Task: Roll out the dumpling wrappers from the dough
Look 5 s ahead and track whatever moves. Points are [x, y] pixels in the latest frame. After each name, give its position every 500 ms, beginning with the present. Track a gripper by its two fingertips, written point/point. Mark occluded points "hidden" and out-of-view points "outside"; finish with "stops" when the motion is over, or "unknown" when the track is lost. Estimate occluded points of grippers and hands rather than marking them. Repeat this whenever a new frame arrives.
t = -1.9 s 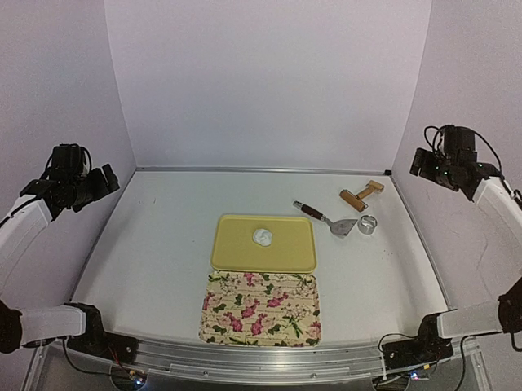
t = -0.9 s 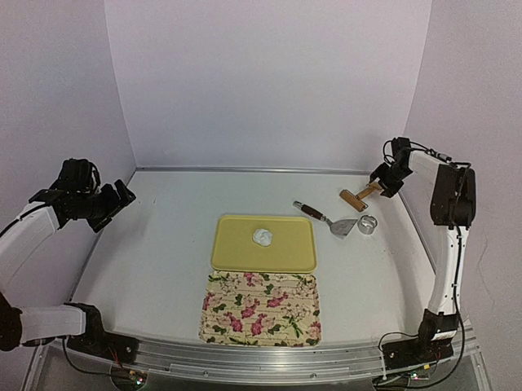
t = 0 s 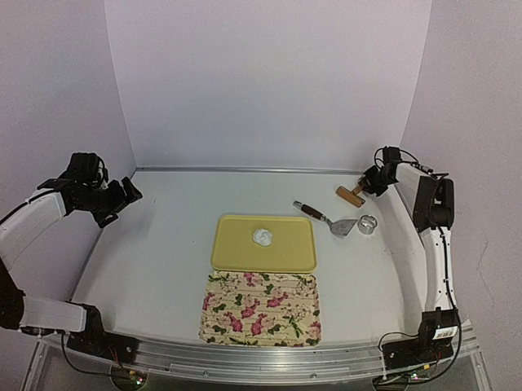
wooden double-ended roller: [356, 191] [346, 169] [313, 177] [271, 230] [253, 252] [254, 251] [250, 248] [236, 230] [230, 206] [232, 194] [234, 193]
left gripper: [142, 196]/[117, 217] [165, 187]/[144, 206] [204, 192]/[185, 209] [223, 207]/[208, 224] [227, 223]/[215, 238] [233, 234]/[225, 243] [234, 228]/[229, 235] [226, 211]/[220, 221] [218, 191]/[212, 202] [215, 181]/[211, 193] [215, 185]/[211, 196]
right gripper: [359, 182]/[365, 191] [346, 156]/[352, 164] [305, 160]/[313, 168] [256, 214]/[263, 218] [234, 237]/[240, 240] [234, 238]/[239, 242] [232, 238]/[240, 241] [240, 222]/[252, 229] [256, 196]/[266, 213] [244, 188]/[248, 208] [240, 186]/[241, 201]

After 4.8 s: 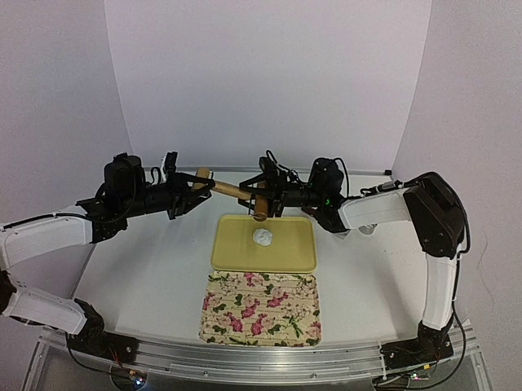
wooden double-ended roller: [234, 193] [235, 192] [261, 203] [281, 216] [279, 222] [277, 224] [278, 225] [275, 226] [278, 226] [282, 226] [292, 225]
left gripper: [214, 183]/[210, 195] [216, 187]/[211, 197] [217, 214]/[201, 225] [219, 235]/[198, 242] [223, 235]/[208, 240] [222, 235]/[212, 238] [221, 233]/[216, 237] stops
right gripper: [240, 185]/[240, 202] [241, 187]/[242, 199] [264, 195]/[268, 203] [279, 205]/[285, 212] [277, 212]/[283, 218] [276, 214]/[282, 220] [277, 215]/[283, 221] [275, 216]/[281, 221] [278, 216]/[284, 222] [282, 217]/[288, 222] [292, 216]/[298, 221]

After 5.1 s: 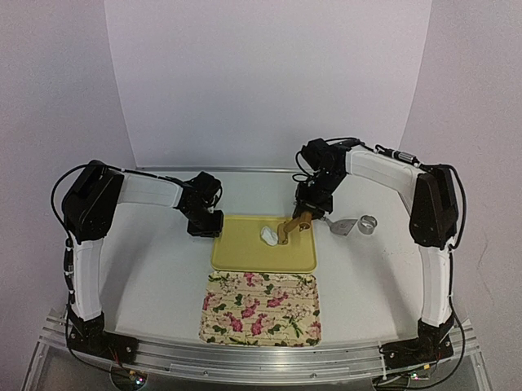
wooden double-ended roller: [294, 225] [298, 224] [287, 212] [281, 218] [283, 223] [278, 226] [279, 227] [277, 227] [275, 227] [273, 228] [270, 228]
right gripper: [294, 216]/[300, 221] [295, 215]/[302, 220] [284, 202]/[291, 208] [278, 208]/[286, 214] [280, 214]/[287, 219] [277, 217]/[284, 222] [277, 218]/[284, 223] [275, 218]/[283, 223] [273, 219]/[280, 223] [271, 219]/[278, 223] [269, 220]/[276, 224]

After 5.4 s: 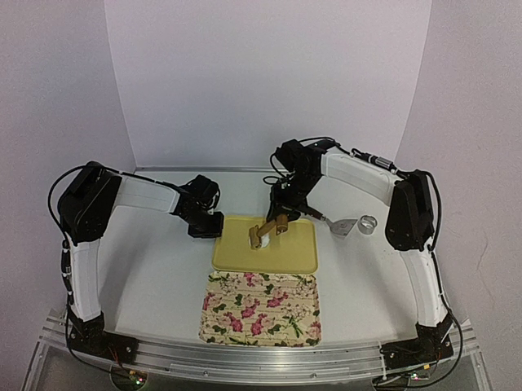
wooden double-ended roller: [268, 229] [266, 229] [264, 228] [262, 228] [261, 224] [265, 203] [275, 208] [281, 219] [277, 223] [276, 227] [274, 230]
right gripper: [267, 220]/[274, 224] [265, 220]/[272, 224] [263, 219]/[270, 223] [261, 219]/[268, 223] [259, 215]/[266, 220] [263, 193]/[271, 199] [273, 198]/[280, 204] [277, 210]/[285, 214] [272, 215]/[281, 219] [273, 219]/[281, 223] [270, 222]/[278, 226]

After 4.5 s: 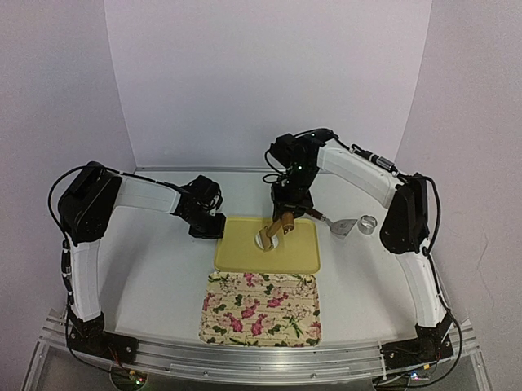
wooden double-ended roller: [277, 227] [274, 230] [266, 232] [257, 233] [268, 224] [279, 214] [285, 212] [285, 219] [286, 226] [283, 230] [279, 234]
right gripper: [273, 219]/[281, 223] [271, 222]/[279, 226] [263, 224]/[272, 227] [255, 224]/[263, 228] [264, 215]/[273, 219] [275, 205]/[284, 209] [279, 203]/[288, 207] [280, 211]/[289, 214] [281, 219]/[290, 222] [278, 223]/[286, 226] [274, 227]/[283, 229]

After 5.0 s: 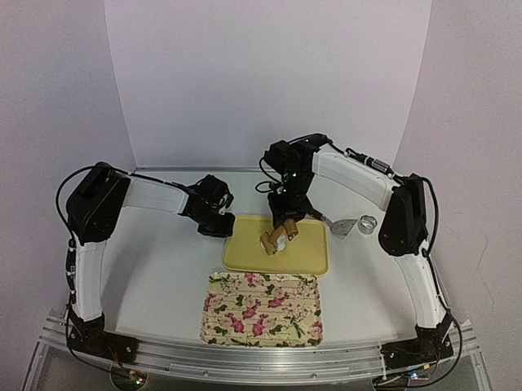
wooden double-ended roller: [279, 234] [276, 235] [275, 235] [283, 220] [287, 214] [285, 220] [284, 226] [285, 229] [286, 229] [282, 229] [278, 228]
right gripper: [274, 226]/[283, 229] [272, 227]/[281, 230] [270, 226]/[279, 229] [278, 212]/[287, 215] [283, 205]/[292, 209] [281, 212]/[290, 216] [280, 219]/[289, 222] [281, 222]/[290, 225] [282, 222]/[291, 225] [278, 221]/[287, 225] [276, 220]/[284, 224]

